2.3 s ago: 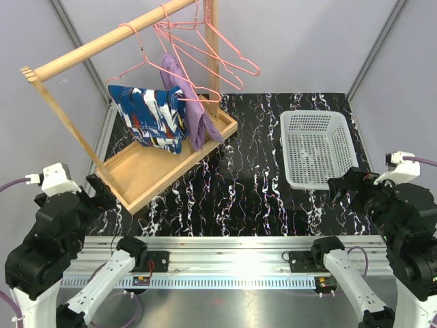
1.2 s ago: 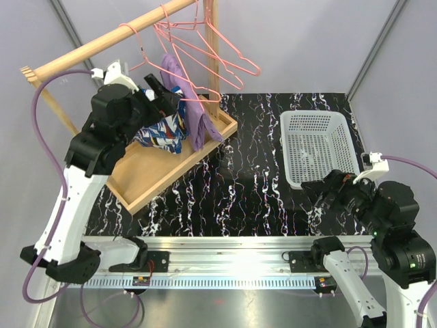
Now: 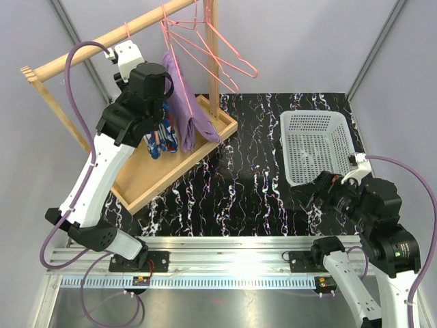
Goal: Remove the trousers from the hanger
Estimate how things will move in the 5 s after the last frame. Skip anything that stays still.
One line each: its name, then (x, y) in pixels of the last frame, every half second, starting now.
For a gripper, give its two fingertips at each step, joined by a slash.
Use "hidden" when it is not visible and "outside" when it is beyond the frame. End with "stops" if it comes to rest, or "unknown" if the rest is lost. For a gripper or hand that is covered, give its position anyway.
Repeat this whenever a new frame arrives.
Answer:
blue patterned trousers: (152, 120) (150, 117) (149, 115) (158, 109) (158, 102) (154, 106) (144, 144) (155, 165) (152, 149) (135, 137) (129, 140)
pink hanger: (142, 81) (140, 82) (139, 83) (139, 82) (136, 77) (125, 89) (117, 137) (128, 156) (116, 143) (98, 129) (94, 128)
robot's left gripper: (135, 90)/(146, 85) (133, 90)/(141, 87) (141, 91)/(141, 91) (144, 88)/(144, 88) (141, 82)/(141, 81) (129, 92)/(129, 92) (126, 140)/(126, 140) (142, 164)/(142, 164) (126, 138)/(126, 138) (118, 125)/(118, 125) (113, 123)/(113, 123)
robot's right gripper: (292, 188)/(312, 189) (292, 187)/(312, 188) (292, 186)/(312, 187) (292, 186)/(312, 187) (294, 185)/(315, 187) (284, 168)/(303, 168) (261, 148)/(275, 142) (191, 203)/(211, 181) (170, 205)/(193, 186) (165, 197)/(188, 178) (154, 202)/(175, 182)

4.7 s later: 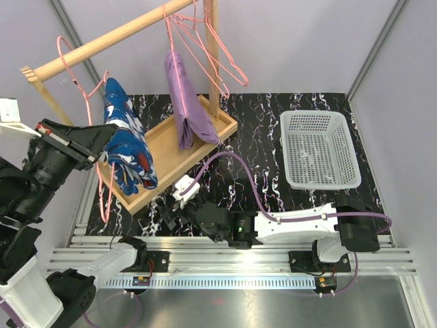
blue patterned trousers: (128, 139) (129, 141) (131, 145) (139, 150) (152, 156) (158, 157) (156, 153) (163, 154) (173, 154) (187, 136) (222, 123)
pink hanger: (94, 127) (93, 129) (95, 131) (106, 133) (121, 133) (129, 133) (130, 133) (138, 135) (145, 139) (150, 144) (146, 153)
robot's left gripper: (115, 123)/(115, 123) (113, 123)/(113, 123) (117, 122)/(117, 122) (127, 126)/(127, 126) (136, 128)/(136, 128) (147, 129)/(147, 129) (146, 129)/(146, 129) (147, 134)/(147, 134) (155, 140)/(156, 140) (157, 149)/(158, 149) (151, 162)/(151, 162)
robot's right gripper: (159, 205)/(180, 185) (156, 189)/(178, 171) (144, 184)/(167, 164) (141, 171)/(165, 153) (144, 162)/(168, 140) (145, 159)/(166, 134) (146, 154)/(163, 136) (154, 144)/(155, 143) (170, 134)/(171, 134) (194, 102)/(195, 102) (235, 76)/(236, 76)

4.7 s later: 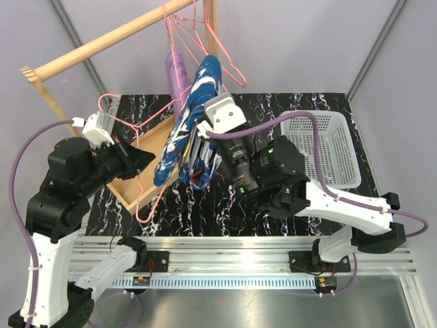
blue patterned trousers: (193, 126) (248, 120) (303, 113) (339, 132) (352, 155) (334, 159) (321, 153) (314, 150) stops
pink hanger: (152, 147) (141, 158) (131, 169) (124, 172) (123, 173) (123, 174) (122, 176) (117, 175) (110, 158) (101, 131) (103, 114)
robot's left gripper: (154, 154)/(154, 154) (147, 171)/(147, 171) (130, 178)/(130, 178) (123, 180)/(123, 180) (122, 182)/(122, 182) (123, 184)/(123, 184) (122, 184)/(122, 184) (120, 185)/(120, 185) (108, 165)/(108, 165) (103, 134)/(103, 134) (101, 116)/(101, 116)
robot's right gripper: (211, 90)/(212, 90) (283, 57)/(284, 57) (325, 72)/(326, 72) (364, 100)/(365, 100) (370, 129)/(370, 129) (338, 132)/(339, 131) (312, 125)/(313, 124) (306, 125)/(310, 122) (299, 126)/(323, 118) (280, 126)/(306, 123) (279, 140)/(302, 137)

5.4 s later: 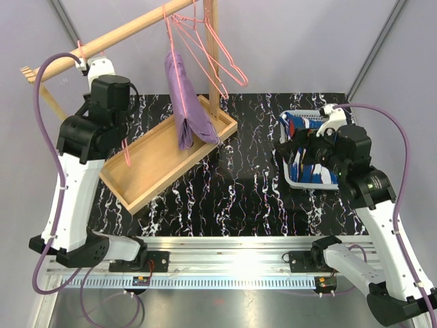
pink hanger: (109, 102) (113, 97) (115, 96) (116, 94) (115, 96) (113, 98) (114, 97) (115, 96) (115, 96) (113, 96) (116, 93)
robot's left gripper: (112, 112)/(112, 112) (120, 108)/(120, 108) (118, 109)/(118, 109) (124, 107)/(124, 107) (117, 103)/(117, 103) (120, 111)/(121, 110) (104, 131)/(133, 121) (108, 125)/(134, 130) (144, 79)/(171, 75) (166, 85)/(190, 81) (174, 91)/(180, 90)
robot's right gripper: (279, 147)/(303, 144) (283, 148)/(306, 145) (284, 149)/(308, 146) (289, 149)/(314, 146) (290, 150)/(315, 147) (293, 152)/(318, 148) (303, 156)/(330, 155) (311, 166)/(338, 167) (309, 168)/(335, 169) (303, 169)/(327, 170) (299, 171)/(323, 171)

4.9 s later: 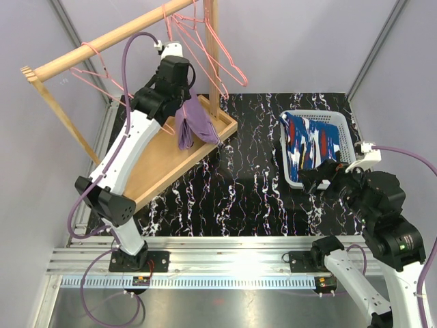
purple trousers: (188, 104) (186, 107) (183, 111) (174, 119) (184, 138) (198, 138) (192, 129) (181, 124) (173, 126) (170, 120) (169, 121)
pink hanger: (175, 61) (173, 60) (167, 59) (148, 64) (157, 87) (168, 88) (155, 79) (139, 75) (134, 73) (123, 68) (124, 70)
robot's left gripper: (173, 90)/(181, 89) (177, 89)/(177, 89) (172, 81)/(172, 81) (159, 94)/(159, 94) (173, 126)/(173, 126) (192, 121)/(192, 121) (185, 111)/(185, 111) (172, 106)/(172, 106) (173, 105)/(173, 105) (162, 98)/(162, 98) (162, 100)/(162, 100)
robot's right gripper: (299, 170)/(323, 171) (299, 171)/(323, 171) (299, 171)/(322, 171) (283, 173)/(300, 159) (246, 163)/(260, 150) (211, 194)/(230, 174) (196, 196)/(217, 178) (189, 189)/(212, 172) (185, 183)/(210, 164) (182, 186)/(206, 167) (172, 185)/(196, 165)

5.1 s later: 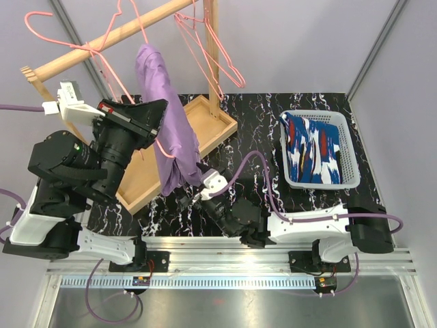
purple trousers: (169, 122) (177, 126) (184, 137) (189, 144) (193, 150) (197, 154) (222, 134) (273, 114) (325, 122) (348, 146) (347, 174)
pink hanger: (124, 70) (138, 76) (149, 88) (159, 97) (168, 105) (177, 114) (180, 130) (175, 139) (168, 141) (168, 144) (173, 148)
robot's left gripper: (163, 100)/(163, 100) (172, 105)/(172, 105) (179, 123)/(179, 123) (180, 125)/(180, 125) (187, 129)/(187, 129) (186, 143)/(186, 143) (184, 160)/(184, 160) (178, 169)/(178, 169) (173, 169)/(173, 169) (170, 172)/(170, 172) (175, 178)/(175, 178)
robot's right gripper: (171, 182)/(196, 163) (176, 171)/(203, 152) (176, 156)/(203, 134) (179, 155)/(195, 138) (187, 149)/(191, 145) (206, 133)/(206, 133) (235, 102)/(235, 102) (313, 57)/(313, 57) (345, 82)/(345, 82) (404, 117)/(404, 117) (365, 139)/(365, 139)

